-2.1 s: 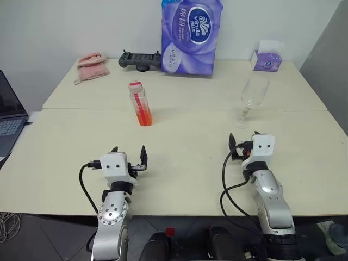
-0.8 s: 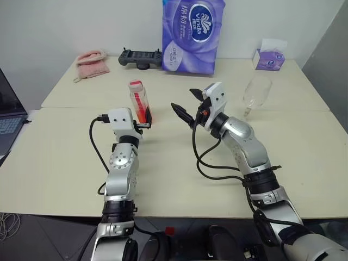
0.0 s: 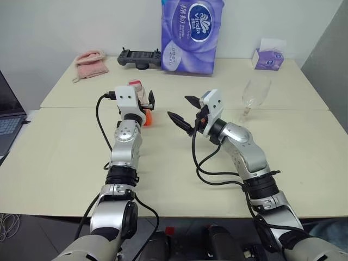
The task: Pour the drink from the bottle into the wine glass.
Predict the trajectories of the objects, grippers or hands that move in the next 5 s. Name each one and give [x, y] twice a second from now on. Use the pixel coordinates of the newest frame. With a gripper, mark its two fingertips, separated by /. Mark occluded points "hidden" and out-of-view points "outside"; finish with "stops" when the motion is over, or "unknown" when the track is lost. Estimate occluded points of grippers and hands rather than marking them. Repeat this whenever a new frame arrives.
clear bottle with orange drink: [141, 104] [141, 104] [146, 107] [180, 140] [189, 151] [188, 145] [188, 141] [189, 141] [186, 138] [182, 135] [182, 134]
bottle cap with red stripe: [135, 86] [137, 85] [140, 88] [176, 119] [188, 131] [187, 125] [187, 123] [189, 123] [184, 119] [179, 115] [179, 114]
left gripper: [129, 91]/[152, 90] [133, 90]/[148, 89] [138, 94]/[153, 95] [178, 121]/[193, 133] [190, 132]/[203, 147] [187, 127]/[201, 141] [187, 124]/[202, 137] [188, 124]/[202, 137] [184, 121]/[198, 134] [179, 119]/[193, 131] [178, 118]/[193, 130]
right gripper: [167, 111]/[184, 96] [167, 118]/[184, 102] [174, 122]/[189, 103] [183, 140]/[191, 117] [186, 133]/[190, 115] [186, 119]/[188, 111] [185, 120]/[190, 109] [185, 132]/[191, 113] [178, 125]/[186, 110] [170, 119]/[180, 108] [168, 116]/[181, 107]

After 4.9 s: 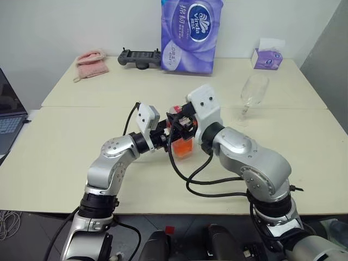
clear bottle with orange drink: [181, 134] [187, 136] [192, 138] [196, 138] [197, 136] [212, 145] [206, 139] [198, 132] [201, 133] [208, 138] [207, 138]
bottle cap with red stripe: [177, 113] [184, 116] [191, 120] [197, 120] [198, 118] [214, 128] [207, 122] [198, 114] [201, 114] [211, 120] [208, 120]
left gripper: [177, 117]/[191, 129] [184, 120]/[198, 132] [191, 122]/[204, 135] [195, 122]/[208, 136] [196, 120]/[209, 134] [214, 129]/[227, 147] [207, 123]/[220, 140] [196, 116]/[210, 130] [199, 116]/[212, 131] [208, 122]/[221, 138] [207, 121]/[221, 138]
right gripper: [166, 114]/[179, 107] [176, 122]/[188, 107] [186, 129]/[196, 108] [182, 125]/[195, 105] [185, 121]/[195, 108] [206, 138]/[203, 120] [197, 141]/[199, 113] [184, 121]/[201, 100] [189, 120]/[201, 105] [202, 130]/[207, 111] [202, 130]/[201, 113]

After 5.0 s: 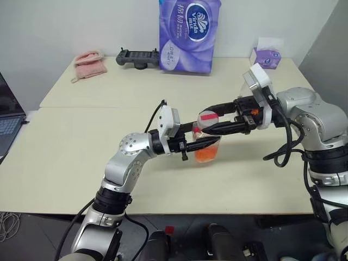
clear bottle with orange drink: [207, 138] [204, 133] [195, 130] [194, 128] [196, 130] [205, 133] [205, 132] [204, 130] stops
bottle cap with red stripe: [208, 120] [206, 115] [196, 111] [194, 109] [197, 111] [207, 115] [206, 114] [205, 111] [202, 109] [202, 108] [204, 106]
left gripper: [207, 121]/[221, 138] [203, 116]/[217, 132] [192, 114]/[207, 128] [191, 112]/[205, 126] [194, 113]/[208, 128] [204, 118]/[218, 133] [203, 116]/[217, 132] [201, 115]/[216, 130] [199, 113]/[213, 127] stops
right gripper: [202, 130]/[201, 113] [193, 136]/[189, 109] [184, 123]/[197, 96] [179, 115]/[198, 97] [187, 115]/[200, 104] [199, 125]/[203, 107] [194, 129]/[193, 107] [187, 129]/[185, 105] [186, 125]/[187, 102] [192, 120]/[196, 100] [195, 116]/[200, 98]

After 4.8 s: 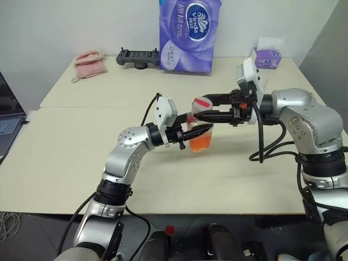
clear bottle with orange drink: [200, 128] [204, 129] [200, 129] [197, 128] [187, 122] [169, 111] [150, 112] [131, 113] [119, 114] stops
bottle cap with red stripe: [202, 106] [207, 107] [225, 108] [243, 109] [257, 130] hidden hidden hidden hidden hidden hidden
left gripper: [198, 112]/[213, 125] [202, 113]/[216, 127] [199, 113]/[213, 126] [195, 112]/[210, 125] [184, 107]/[200, 118] [162, 98]/[179, 104] [143, 102]/[161, 107] [124, 105]/[144, 110] [109, 122]/[131, 126] [143, 139]/[163, 148] [171, 137]/[188, 151]
right gripper: [193, 115]/[198, 98] [198, 117]/[203, 99] [215, 116]/[224, 102] [232, 114]/[244, 104] [241, 123]/[257, 115] [211, 138]/[224, 117] [194, 136]/[208, 117] [176, 134]/[192, 117] [181, 131]/[199, 118] [215, 119]/[234, 113] [235, 111]/[246, 110]

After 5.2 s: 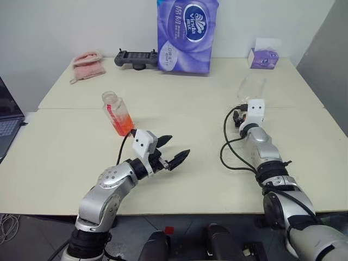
clear bottle with orange drink: [119, 114] [119, 114] [119, 114] [119, 114] [119, 114] [119, 114] [119, 114] [119, 114] [119, 114] [134, 106] [157, 96]
clear wine glass: [251, 101] [225, 112] [195, 127] stops
left gripper: [173, 136]/[190, 150] [163, 139]/[179, 154] [150, 143]/[166, 160] [150, 142]/[167, 157] [147, 142]/[164, 156] [116, 137]/[138, 144] [99, 114]/[124, 119] [101, 100]/[126, 104] [107, 98]/[126, 100] [129, 97]/[143, 93] [161, 97]/[169, 84]
right gripper: [239, 110]/[246, 109] [218, 124]/[222, 122] [189, 140]/[193, 138] [185, 143]/[195, 135] [181, 146]/[197, 132] [204, 160]/[214, 139] [221, 126]/[226, 98] [221, 120]/[225, 90] [220, 119]/[226, 90] [223, 125]/[232, 98] [227, 134]/[237, 108]

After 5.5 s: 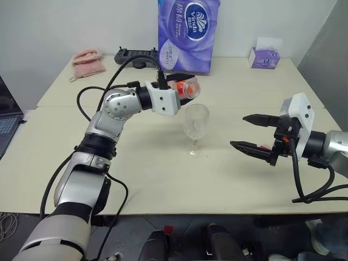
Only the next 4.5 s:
clear bottle with orange drink: [180, 87] [181, 90] [181, 82] [181, 81] [181, 80] [181, 79] [181, 78] [181, 78] [177, 75] [150, 68]
left gripper: [193, 97]/[195, 76] [191, 105]/[196, 85] [191, 98]/[197, 77] [192, 98]/[198, 77] [192, 97]/[199, 76] [192, 96]/[200, 76] [192, 95]/[199, 74] [192, 95]/[199, 74] [186, 85]/[195, 69] [145, 48]/[163, 60]
right gripper: [230, 142]/[243, 118] [229, 143]/[243, 119] [230, 142]/[243, 118] [229, 142]/[242, 117] [228, 141]/[241, 116] [227, 140]/[240, 114] [226, 140]/[238, 115] [225, 136]/[238, 111] [220, 129]/[234, 104] [206, 107]/[220, 80]

